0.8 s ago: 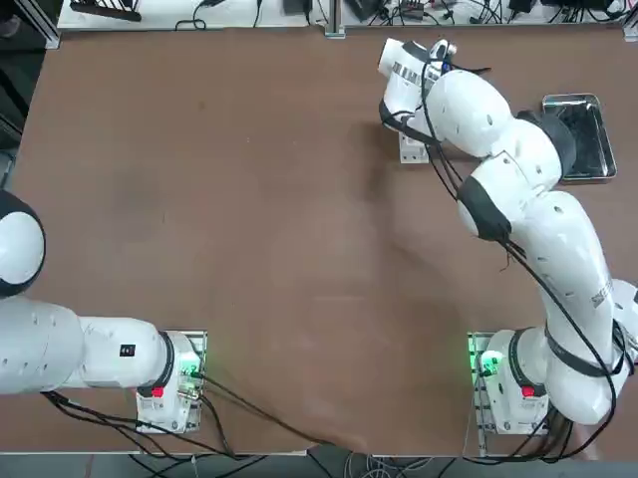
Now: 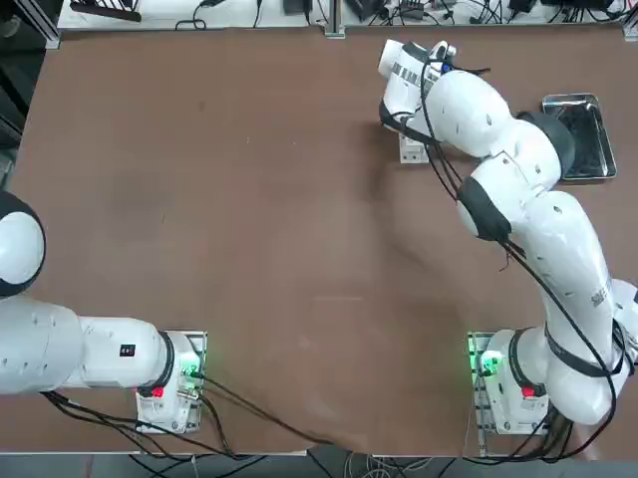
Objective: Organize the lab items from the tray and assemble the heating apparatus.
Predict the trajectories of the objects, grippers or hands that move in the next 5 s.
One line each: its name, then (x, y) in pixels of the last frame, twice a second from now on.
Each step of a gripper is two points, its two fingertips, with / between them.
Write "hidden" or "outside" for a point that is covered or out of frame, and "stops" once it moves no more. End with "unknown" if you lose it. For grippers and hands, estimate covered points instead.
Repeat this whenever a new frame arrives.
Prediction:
right gripper: (407, 71)/(417, 71) (406, 72)/(418, 72) (396, 76)/(424, 76) (394, 72)/(424, 72) (409, 45)/(441, 45) (467, 19)/(501, 19) (513, 12)/(538, 26) outside outside outside outside

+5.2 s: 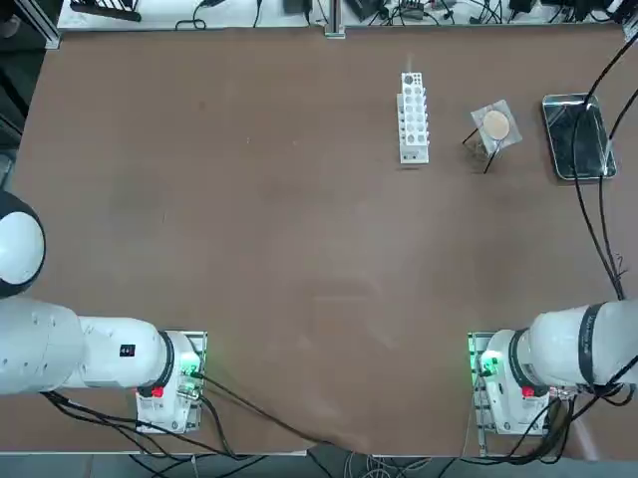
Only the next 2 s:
right gripper: (580, 20)/(620, 22) (569, 30)/(610, 28) (556, 30)/(596, 28) (545, 30)/(585, 27) (540, 30)/(580, 26)

